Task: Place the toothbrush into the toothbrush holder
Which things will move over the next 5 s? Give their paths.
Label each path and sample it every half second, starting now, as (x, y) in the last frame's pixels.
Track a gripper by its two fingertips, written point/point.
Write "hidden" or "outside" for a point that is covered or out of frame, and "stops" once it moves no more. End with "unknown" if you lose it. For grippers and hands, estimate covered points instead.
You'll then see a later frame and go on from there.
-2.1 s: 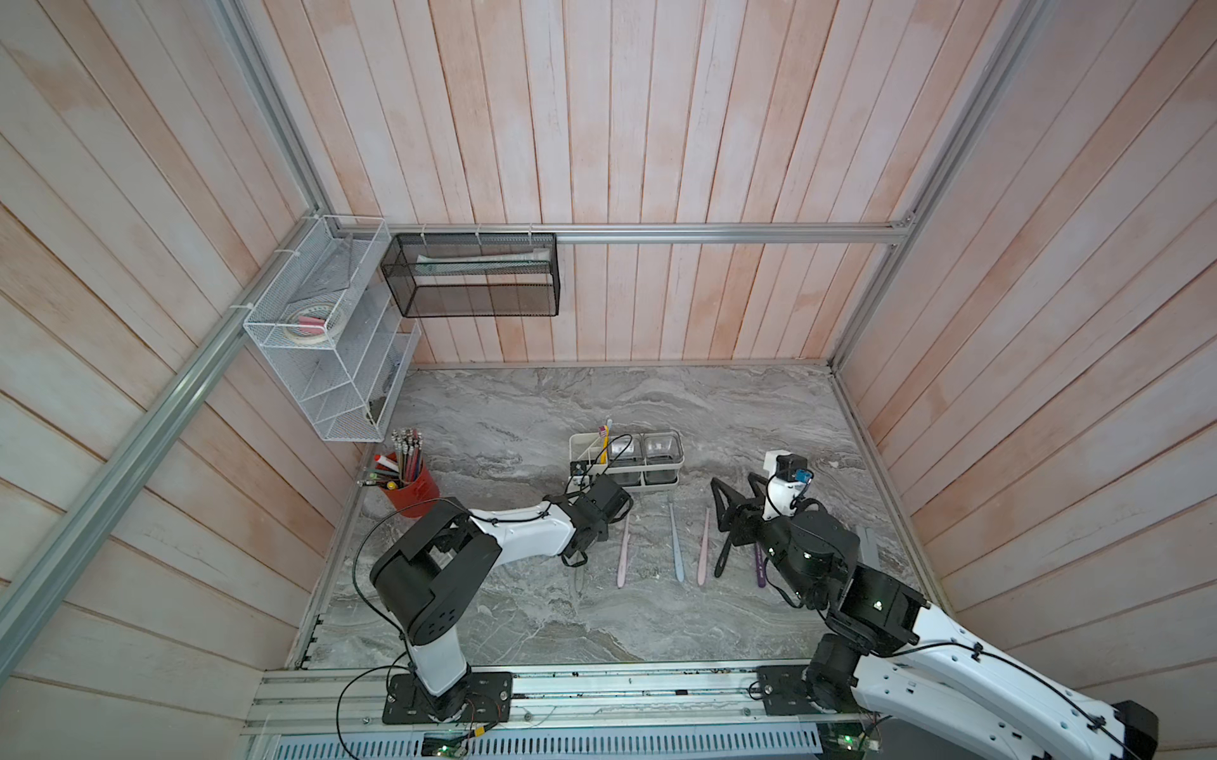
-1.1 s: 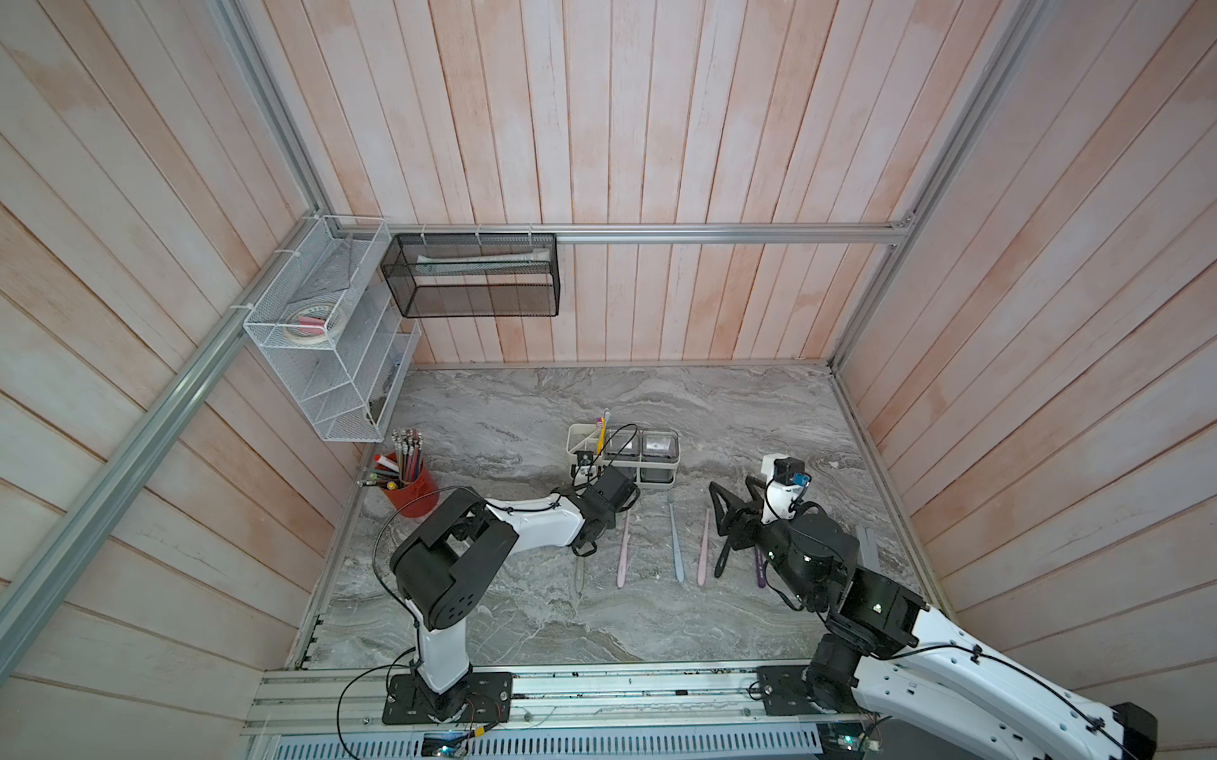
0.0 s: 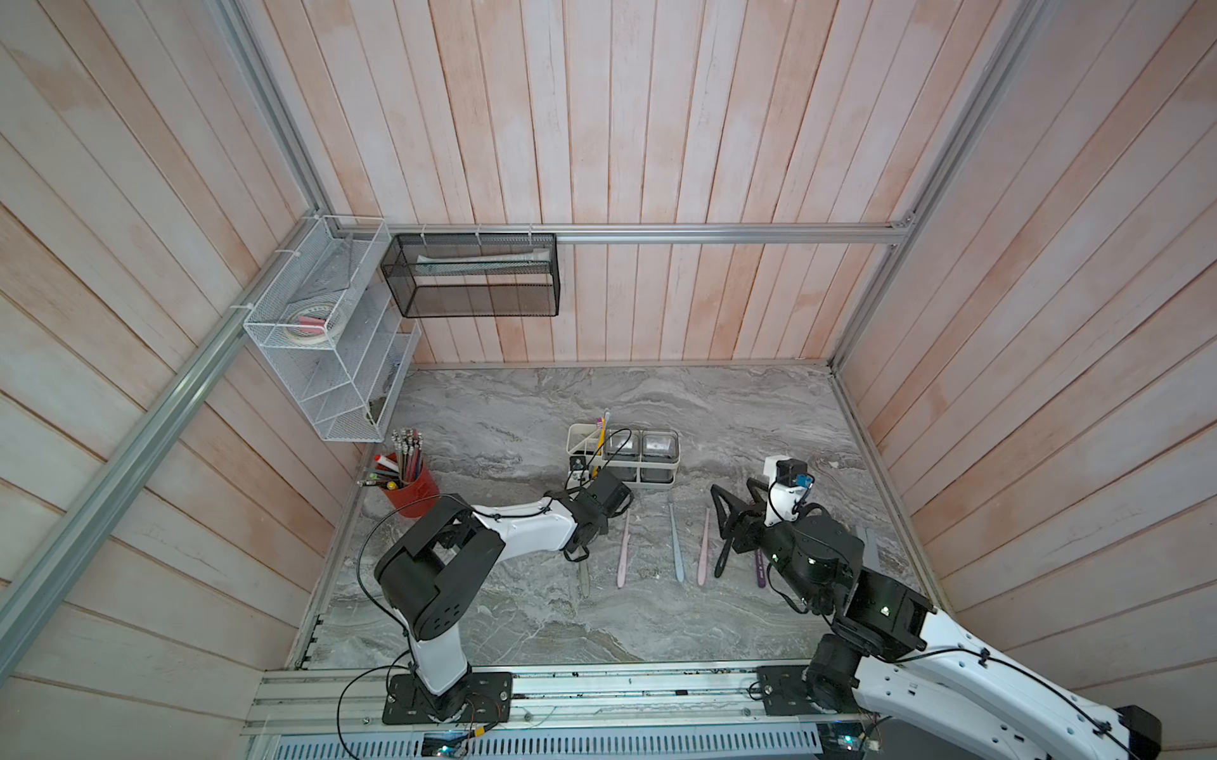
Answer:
grey-green toothbrush: (578, 557) (586, 549) (607, 549) (617, 550) (628, 552) (639, 553) (642, 553) (645, 545) (624, 469) (591, 416) (582, 415)
robot's left gripper: (578, 512)/(581, 511) (586, 492)/(590, 492) (609, 496)/(612, 497) (619, 495)/(622, 496) (630, 495)/(634, 496) (639, 500)/(642, 501) (641, 500)/(644, 501) (608, 480)/(653, 488) (520, 481)/(573, 473) (493, 514)/(542, 498) (497, 521)/(544, 506)
robot's right gripper: (714, 487)/(747, 481) (692, 497)/(723, 488) (643, 515)/(662, 502) (631, 528)/(641, 518) (626, 528)/(633, 522) (629, 525)/(632, 521) (629, 524)/(630, 523) (632, 517)/(634, 517) (612, 447)/(615, 446) (587, 397)/(590, 396) (573, 387)/(576, 385)

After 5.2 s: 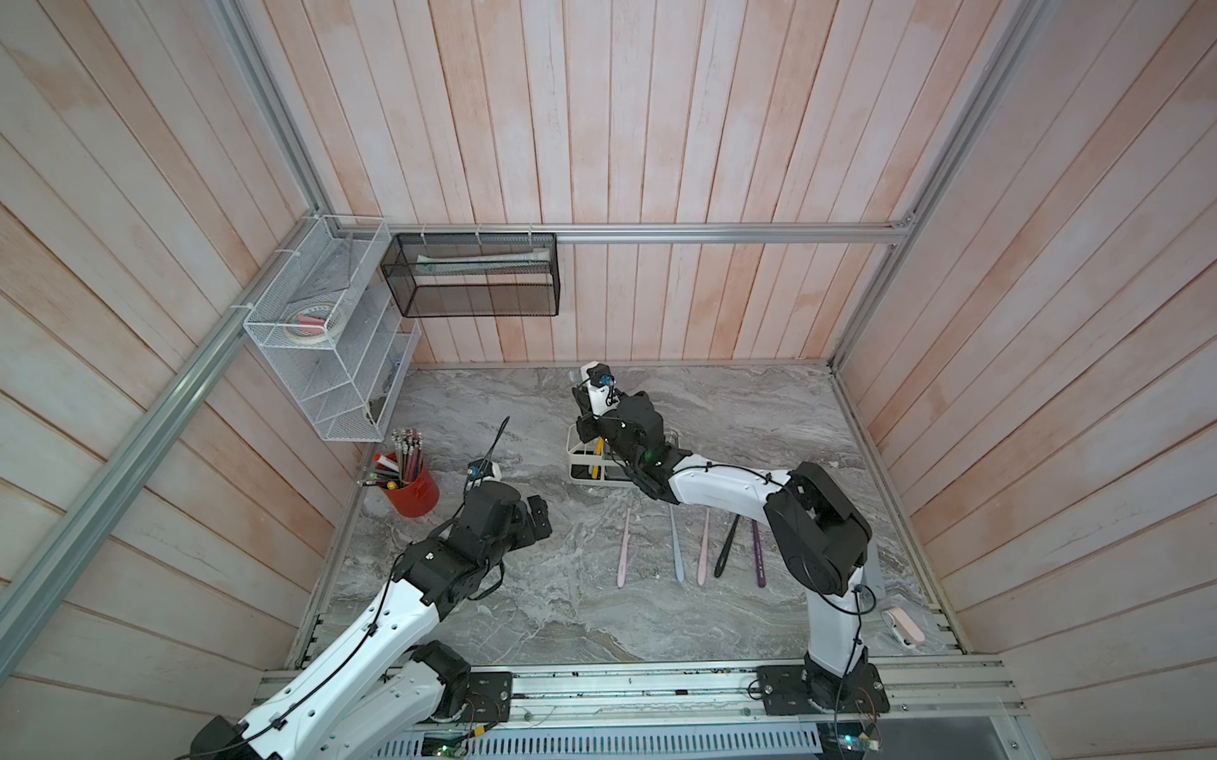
grey-green toothbrush: (578, 414) (579, 421) (581, 426) (582, 432) stops
robot's left gripper: (498, 520)/(545, 505) (500, 518)/(547, 504) (502, 518)/(549, 506) (502, 519)/(549, 506) (503, 518)/(549, 506) (503, 518)/(550, 505) (503, 518)/(549, 505) (503, 518)/(549, 505) (503, 518)/(549, 505) (503, 519)/(550, 507) (539, 522)/(588, 517)
robot's right gripper: (571, 390)/(575, 389) (574, 401)/(577, 399) (577, 406)/(580, 404) (578, 413)/(581, 411) (578, 422)/(581, 420) (580, 429)/(583, 427) (580, 430)/(583, 429) (579, 433)/(586, 428) (576, 438)/(586, 430) (579, 435)/(614, 408) (676, 466)/(718, 441)

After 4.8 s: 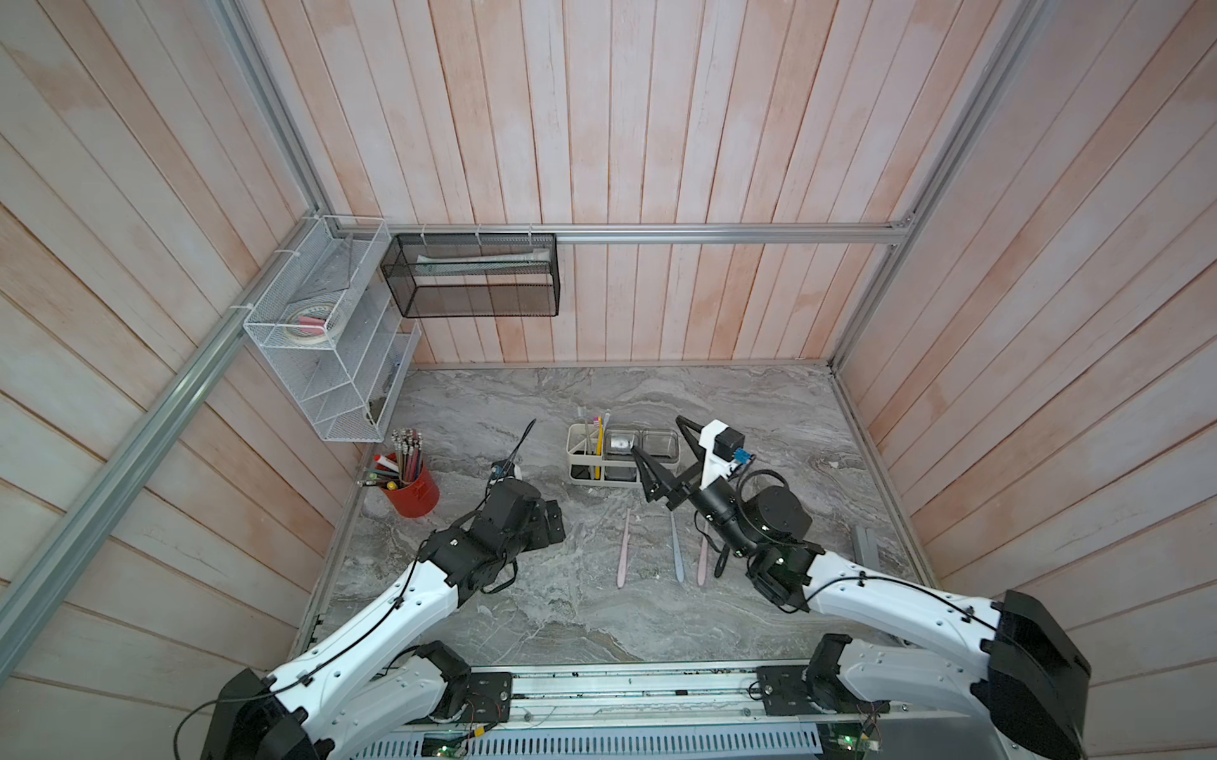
robot's left gripper: (513, 523)/(561, 513) (577, 512)/(621, 511) (610, 503)/(644, 504) (614, 500)/(641, 502) (618, 497)/(640, 498) (619, 496)/(641, 497) (612, 517)/(638, 519) (615, 515)/(640, 517) (620, 513)/(634, 514) (617, 512)/(633, 514) (615, 550)/(636, 553)
robot's right gripper: (634, 449)/(676, 420) (726, 478)/(768, 457) (728, 495)/(770, 474) stops

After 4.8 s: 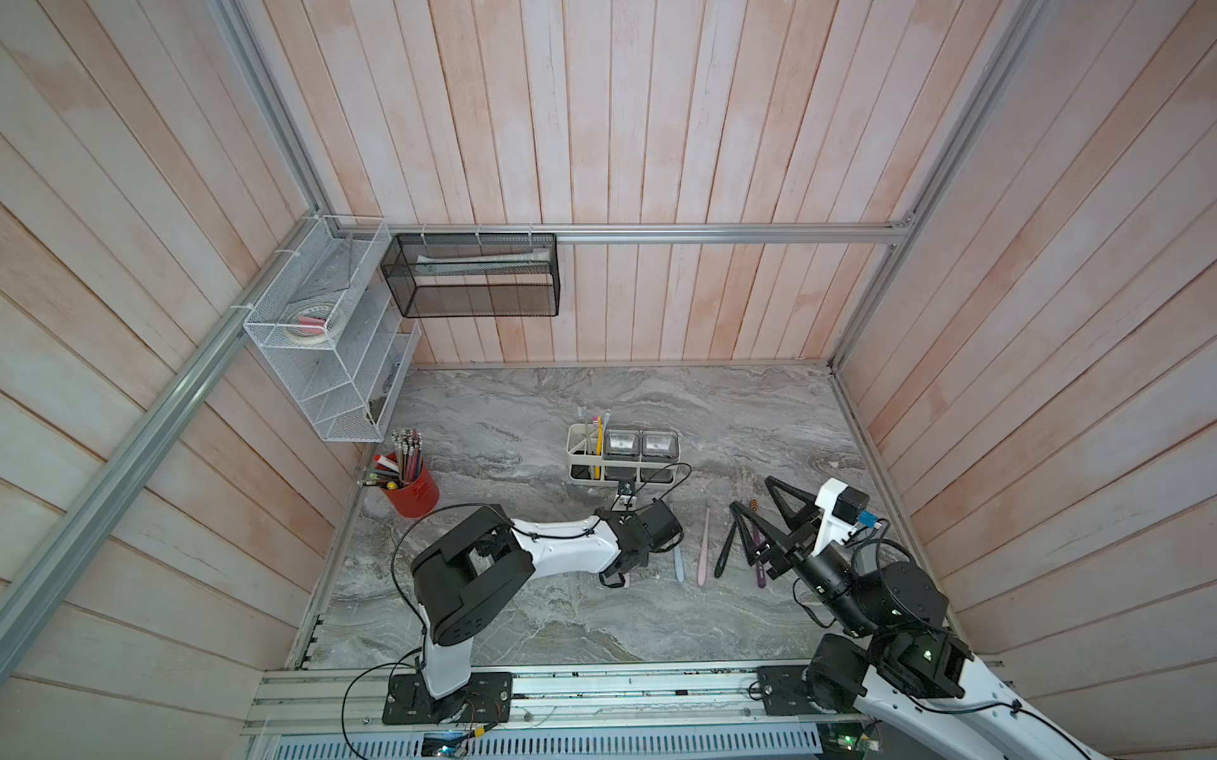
pink toothbrush: (624, 545) hidden hidden hidden (635, 556) (644, 543) (646, 538) (648, 537) (648, 532) (643, 484) (609, 421)
robot's left gripper: (609, 540)/(630, 542) (615, 561)/(631, 562) (617, 562)/(622, 562) (623, 574)/(629, 575) (623, 586)/(629, 588) (634, 568)/(640, 570) (638, 564)/(644, 567) (639, 565)/(645, 567) (638, 564)/(644, 566) (567, 525)/(619, 531) (504, 525)/(553, 512)
robot's right gripper: (733, 502)/(765, 479) (733, 502)/(764, 479) (733, 502)/(763, 480) (692, 492)/(729, 481) (696, 476)/(710, 483) (665, 500)/(676, 501) (653, 511)/(662, 511) (652, 509)/(655, 509) (653, 509)/(654, 509) (657, 452)/(658, 452) (612, 372)/(615, 371)

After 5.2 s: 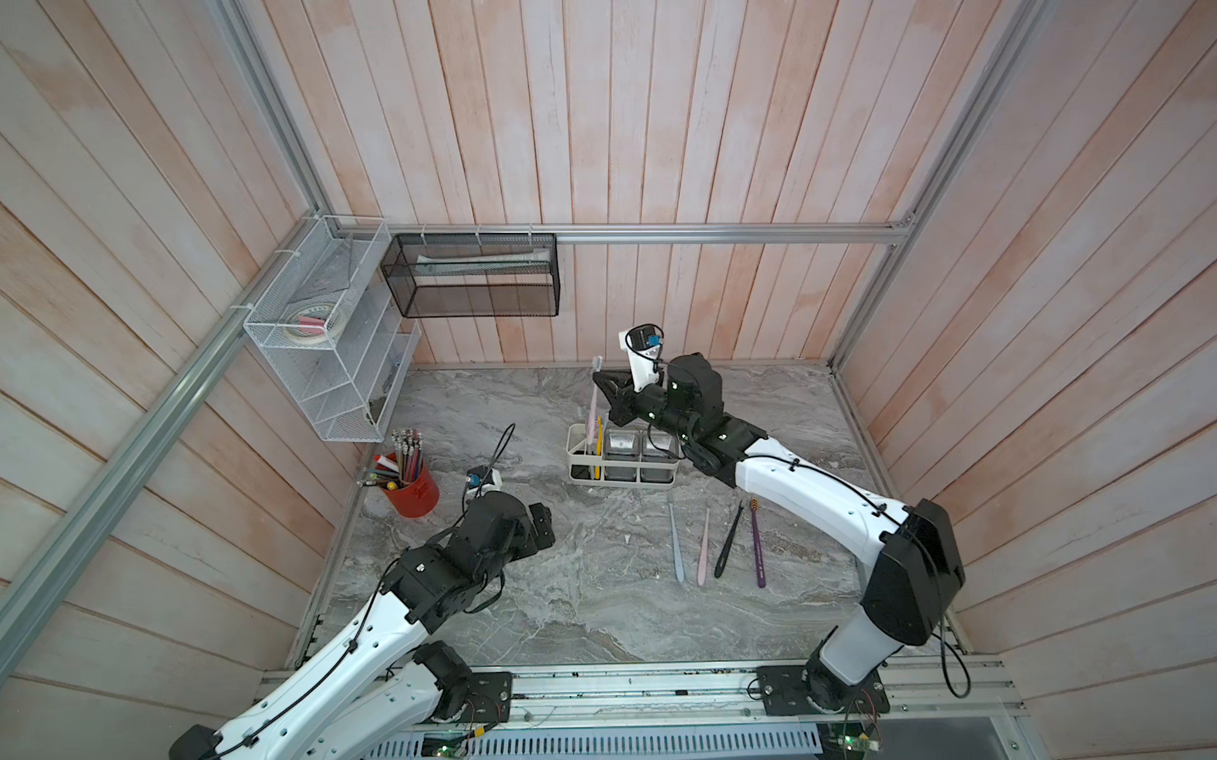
pink toothbrush: (593, 405) (588, 408) (584, 416) (580, 426) (579, 437) (583, 443) stops
robot's right gripper: (594, 376)/(596, 375) (583, 379)/(585, 377) (569, 391)/(572, 389) (568, 399)/(570, 397) (571, 420)/(573, 419) (573, 433)/(575, 432) (576, 427)/(578, 426) (576, 433)/(577, 431) (575, 439)/(580, 435) (571, 442)/(586, 430) (611, 448)/(651, 419)

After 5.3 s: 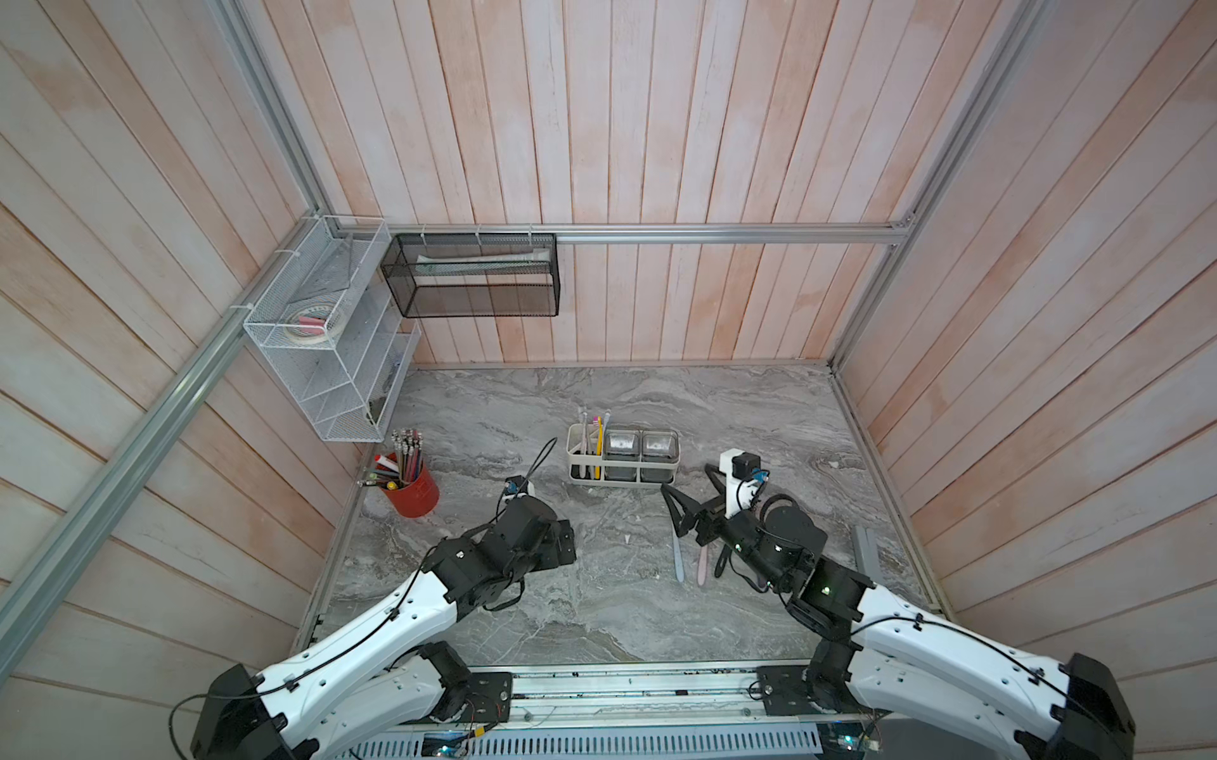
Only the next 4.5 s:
robot's left gripper: (524, 542)/(572, 534) (604, 526)/(653, 522) (655, 508)/(696, 505) (659, 501)/(691, 498) (658, 495)/(682, 492) (665, 506)/(693, 505) (666, 492)/(697, 491) (658, 540)/(690, 543) (655, 555)/(686, 559) (659, 572)/(690, 577)
robot's right gripper: (664, 486)/(705, 467) (721, 489)/(767, 488) (751, 489)/(800, 488) (758, 490)/(807, 486) (761, 492)/(808, 487) (760, 491)/(807, 485) (760, 491)/(807, 484) (756, 491)/(803, 485) (752, 496)/(796, 492) (750, 497)/(794, 493)

